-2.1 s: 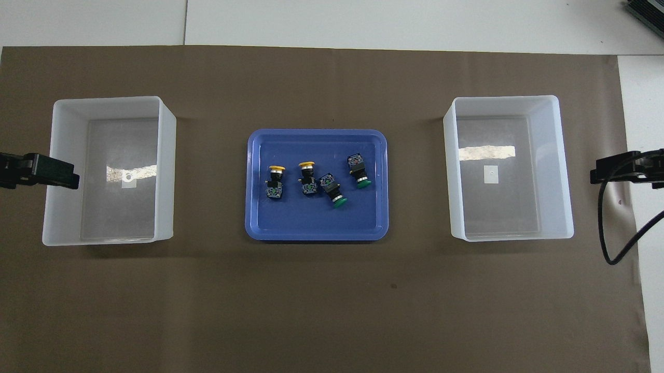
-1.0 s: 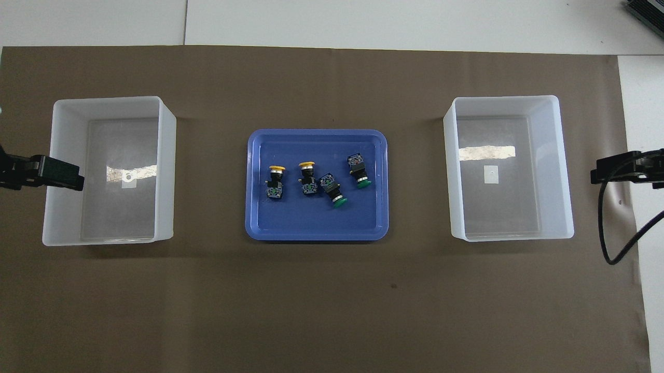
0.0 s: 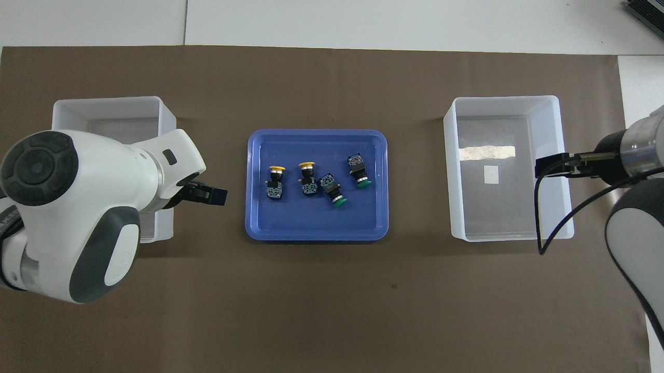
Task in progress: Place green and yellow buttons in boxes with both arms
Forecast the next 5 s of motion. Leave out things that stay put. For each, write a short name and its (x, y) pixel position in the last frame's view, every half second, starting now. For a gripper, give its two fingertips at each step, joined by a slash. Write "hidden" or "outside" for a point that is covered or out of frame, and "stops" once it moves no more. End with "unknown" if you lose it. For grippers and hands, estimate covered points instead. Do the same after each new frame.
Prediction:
yellow button: (275, 182) (275, 182) (275, 182) hidden hidden hidden (173, 144) (124, 130) (127, 128) (129, 128) (132, 131)
green button: (359, 171) (359, 171) (359, 171) hidden hidden hidden (352, 173) (381, 157) (458, 135) (504, 138) (502, 155)
robot's left gripper: (217, 192)/(172, 182) (250, 180)/(210, 171) (278, 183)/(241, 178) (292, 184)/(259, 182) (287, 185)/(271, 184) (263, 170)/(246, 170) (162, 134)/(145, 139) (131, 131)/(113, 134) (134, 128)/(117, 131) (134, 129)/(118, 131) (137, 123)/(112, 128)
robot's right gripper: (590, 171)/(538, 171) (504, 156)/(461, 161) (429, 150)/(390, 158) (387, 156)/(350, 166) (370, 164)/(339, 177) (365, 164)/(336, 178) (357, 167)/(343, 175) (371, 154)/(355, 160) (465, 126)/(449, 132) (526, 138)/(511, 145) (506, 150)/(492, 157)

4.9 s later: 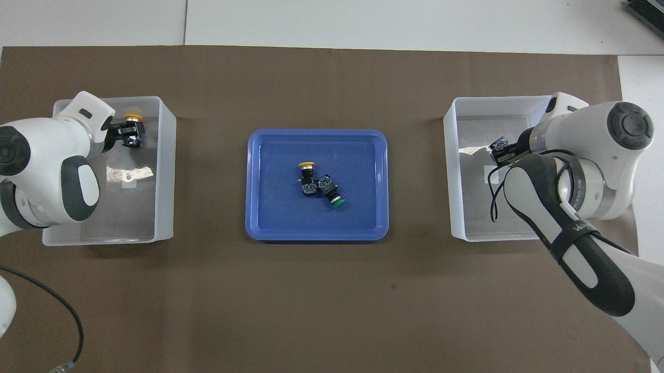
yellow button: (308, 178) (308, 178) (308, 178) (308, 178) (308, 178) hidden hidden hidden (204, 155) (146, 136) (111, 128)
robot's left gripper: (137, 125)/(114, 130) (127, 119)/(95, 124) (172, 134)/(132, 134) (250, 152)/(215, 154) (304, 166)/(272, 169) (320, 180)/(292, 184) (309, 182)/(289, 185) (294, 180)/(277, 184) (222, 165)/(201, 168) (153, 137)/(133, 142) (123, 132)/(104, 138)
robot's right gripper: (509, 148)/(495, 155) (513, 143)/(485, 156) (476, 135)/(441, 154) (418, 155)/(385, 177) (397, 164)/(366, 186) (403, 162)/(373, 185) (402, 162)/(373, 185) (400, 164)/(370, 186) (361, 176)/(326, 188) (336, 194)/(302, 199) (330, 194)/(312, 197)

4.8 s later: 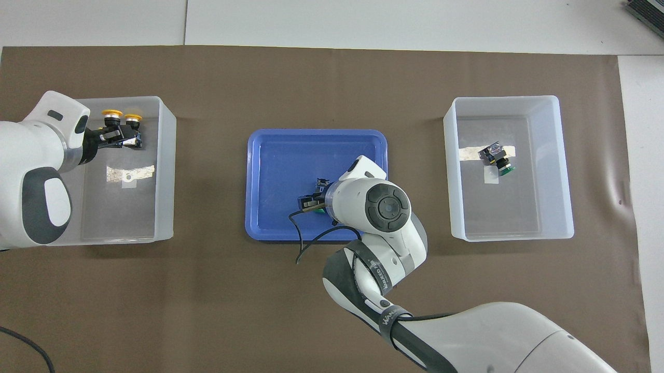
green button: (321, 196) (324, 182) (383, 157) (453, 172) (498, 186) (495, 194) stops
robot's left gripper: (124, 133)/(104, 140) (124, 131)/(105, 137) (116, 129)/(98, 134) (118, 130)/(99, 135) (121, 126)/(90, 134) (123, 121)/(86, 128) (144, 131)/(105, 133) (139, 157)/(94, 156) (93, 171)/(41, 170) (54, 144)/outside (67, 180)/(10, 178)
robot's right gripper: (336, 193)/(308, 198) (329, 183)/(317, 185) (397, 153)/(382, 154) (490, 164)/(477, 169) (506, 185)/(495, 191) (509, 188)/(489, 198) (517, 165)/(481, 177) (554, 152)/(507, 155) (615, 151)/(559, 149) outside/(606, 154) outside/(608, 172)

